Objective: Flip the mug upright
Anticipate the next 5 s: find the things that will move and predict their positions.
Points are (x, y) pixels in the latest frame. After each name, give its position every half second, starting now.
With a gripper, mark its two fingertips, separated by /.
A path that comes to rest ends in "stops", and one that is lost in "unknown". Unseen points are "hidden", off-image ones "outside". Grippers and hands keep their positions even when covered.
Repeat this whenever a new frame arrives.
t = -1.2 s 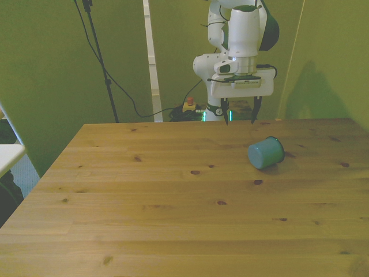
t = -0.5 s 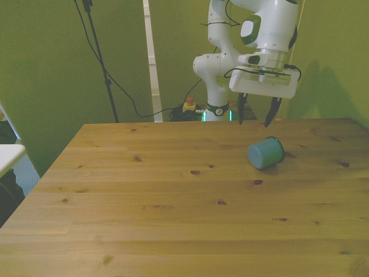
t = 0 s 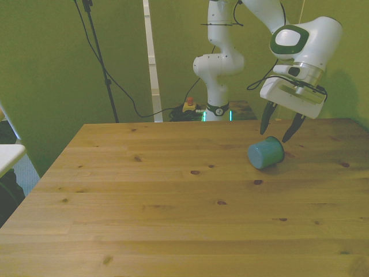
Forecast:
teal enamel mug: (266, 153) (266, 153) (266, 153) (266, 153) (266, 153) (264, 154) (266, 149) (263, 139) (243, 123) (247, 140) (246, 149)
gripper: (263, 132)/(284, 140) (258, 129)/(275, 143) (256, 132)/(270, 149) (256, 132)/(270, 150) (258, 133)/(271, 151) (257, 138)/(266, 149) (258, 144)/(260, 146) (262, 128)/(262, 128) (224, 122)/(224, 122) (231, 141)/(231, 141) (229, 152)/(229, 152)

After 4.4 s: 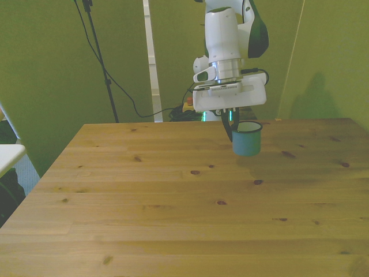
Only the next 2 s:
teal enamel mug: (247, 138) (246, 147) (245, 156) stops
gripper: (232, 140)/(232, 140) (229, 150)/(229, 150) (231, 158)/(231, 158) (232, 158)/(232, 158) (233, 144)/(242, 144)

